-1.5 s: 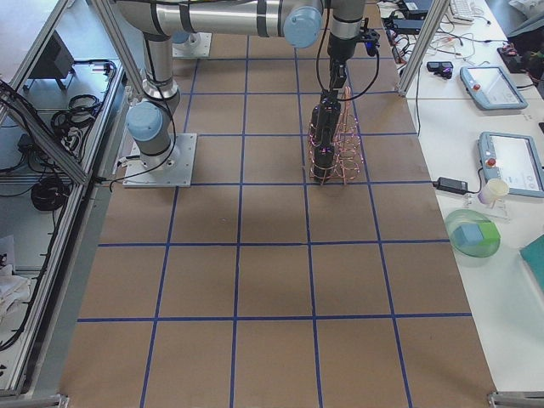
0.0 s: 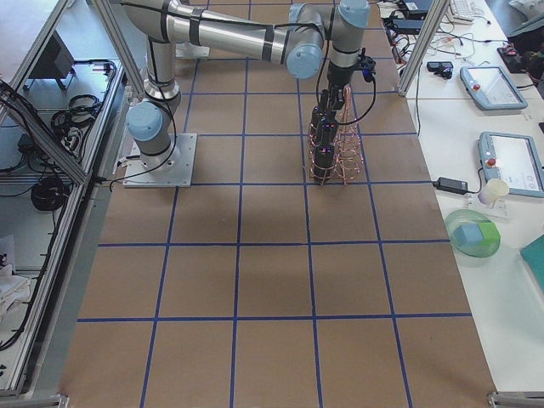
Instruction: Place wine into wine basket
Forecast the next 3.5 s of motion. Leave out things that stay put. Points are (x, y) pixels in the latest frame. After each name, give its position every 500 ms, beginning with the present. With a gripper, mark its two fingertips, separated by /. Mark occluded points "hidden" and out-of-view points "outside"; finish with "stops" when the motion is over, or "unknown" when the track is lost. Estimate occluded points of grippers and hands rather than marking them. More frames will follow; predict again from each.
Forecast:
robot's right gripper: (331, 108)/(332, 114) (330, 102)/(332, 114) (318, 80)/(321, 98) (288, 47)/(292, 64) (277, 45)/(280, 62) (284, 36)/(287, 53) (292, 34)/(292, 51) (294, 36)/(295, 53)

